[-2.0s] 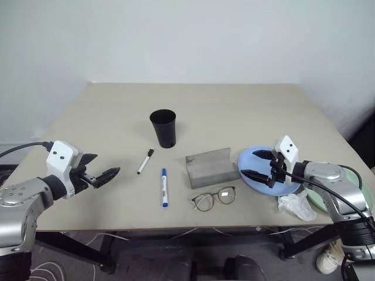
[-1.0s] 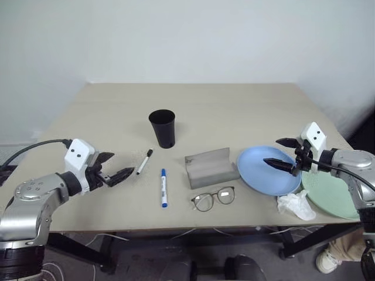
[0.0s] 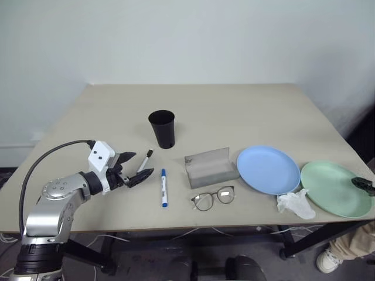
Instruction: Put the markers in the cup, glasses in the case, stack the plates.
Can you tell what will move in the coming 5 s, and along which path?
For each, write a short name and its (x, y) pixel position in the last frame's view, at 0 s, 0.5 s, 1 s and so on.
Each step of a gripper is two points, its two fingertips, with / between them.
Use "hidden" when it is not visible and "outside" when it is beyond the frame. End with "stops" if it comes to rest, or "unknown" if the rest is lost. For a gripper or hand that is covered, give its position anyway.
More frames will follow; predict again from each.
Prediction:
green plate: (337, 190) (337, 190) (337, 190) (339, 184) (348, 162) (292, 142) (265, 160) (268, 164) (269, 168) stops
left gripper: (137, 153)/(154, 169) (137, 155)/(155, 170) (137, 152)/(155, 167) (137, 153)/(155, 169) (138, 160)/(156, 175) (138, 155)/(156, 170) (130, 154)/(148, 170) (129, 151)/(147, 168) (128, 148)/(146, 166) (131, 151)/(148, 168) (132, 153)/(149, 170)
right gripper: (352, 180)/(355, 184) (358, 190)/(362, 196) (362, 188)/(365, 193) (363, 187)/(365, 190) outside (319, 139)/(322, 143) (289, 154)/(292, 157) (292, 159)/(294, 162) (291, 163)/(294, 167) (306, 172)/(299, 181) (305, 189)/(297, 203)

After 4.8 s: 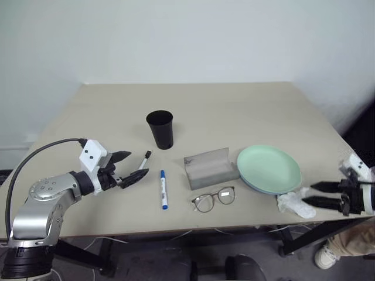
crumpled white tissue: (295, 203) (295, 203) (298, 202) (309, 203) (278, 161) (264, 164) (265, 165) stops
left gripper: (132, 153)/(149, 169) (131, 154)/(149, 170) (131, 155)/(149, 171) (131, 155)/(149, 170) (131, 150)/(149, 166) (134, 149)/(152, 166) (175, 161)/(184, 183) (199, 172)/(203, 196) (210, 178)/(213, 202) (216, 184)/(219, 208) (219, 190)/(222, 207)
right gripper: (310, 186)/(301, 200) (299, 193)/(290, 209) (298, 198)/(293, 209) (309, 201)/(309, 206) (278, 160)/(278, 166) (268, 153)/(260, 170) (260, 151)/(257, 174) (256, 154)/(254, 177) (257, 156)/(253, 179) stops

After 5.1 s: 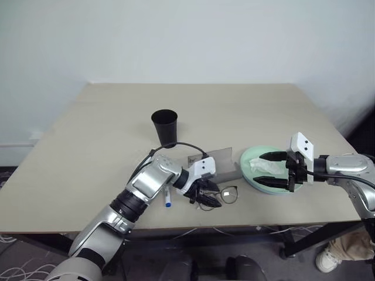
eyeglasses: (214, 198) (217, 196) (214, 182) (212, 167) (212, 164) (214, 171) (214, 175) (214, 175) (214, 175) (214, 175) hidden
grey glasses case: (211, 169) (211, 169) (211, 169) (211, 169) (213, 169) (214, 169) (214, 169) (214, 169) (214, 169) (215, 170) (217, 174)
left gripper: (220, 191)/(222, 206) (220, 187)/(223, 202) (217, 175)/(219, 184) (214, 162)/(216, 166) (214, 160)/(215, 163) (216, 169)/(217, 171) (214, 164)/(217, 172) (206, 145)/(213, 156) (202, 137)/(207, 143) (206, 146)/(207, 148) (209, 161)/(211, 162)

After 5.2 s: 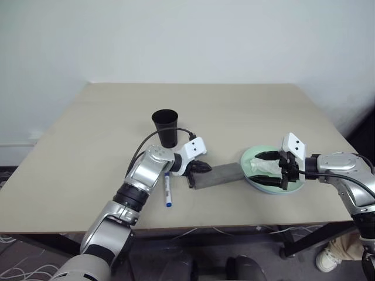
blue-capped marker: (167, 187) (167, 187) (167, 187) (175, 186) (190, 184) (190, 184) (190, 184) (190, 184) (189, 184) (185, 185) (175, 185)
left gripper: (211, 167)/(212, 169) (207, 171)/(208, 173) (179, 163)/(186, 166) (164, 176)/(174, 180) (176, 189)/(179, 190) (185, 180)/(187, 182) (188, 174)/(191, 176) (187, 168)/(192, 170) (186, 164)/(191, 166) (180, 167)/(186, 169) (179, 164)/(182, 166)
right gripper: (254, 156)/(248, 178) (254, 153)/(248, 174) (252, 153)/(247, 175) (248, 154)/(244, 175) (246, 155)/(243, 177) stops

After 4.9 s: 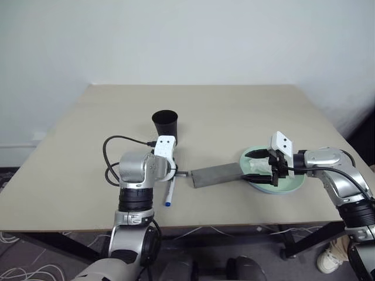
blue-capped marker: (172, 187) (184, 176) (166, 108) (162, 111) (171, 115) (168, 124) (164, 128) (159, 132) stops
black-capped marker: (147, 162) (147, 162) (147, 162) (147, 162) (147, 162) (147, 162) (145, 162) (143, 163) (142, 163) (142, 162) (156, 157)
left gripper: (175, 167)/(178, 169) (198, 152)/(200, 154) (165, 78)/(168, 79) (156, 81)/(159, 80) (159, 85)/(166, 85) (152, 78)/(172, 81) (145, 113)/(163, 116) (137, 147)/(154, 151) (139, 153)/(151, 157) (144, 155)/(148, 156) (163, 149)/(165, 151)

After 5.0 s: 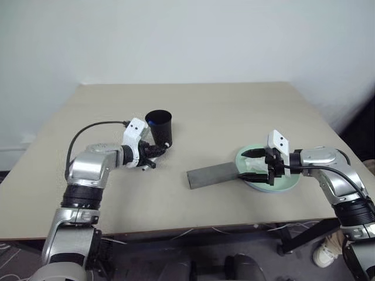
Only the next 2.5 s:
black-capped marker: (156, 157) (180, 122) (165, 105) (162, 106) (162, 107) hidden
left gripper: (163, 149)/(165, 151) (182, 115)/(185, 117) (165, 95)/(168, 95) (161, 95)/(165, 95) (161, 95)/(165, 96) (152, 98)/(172, 99)

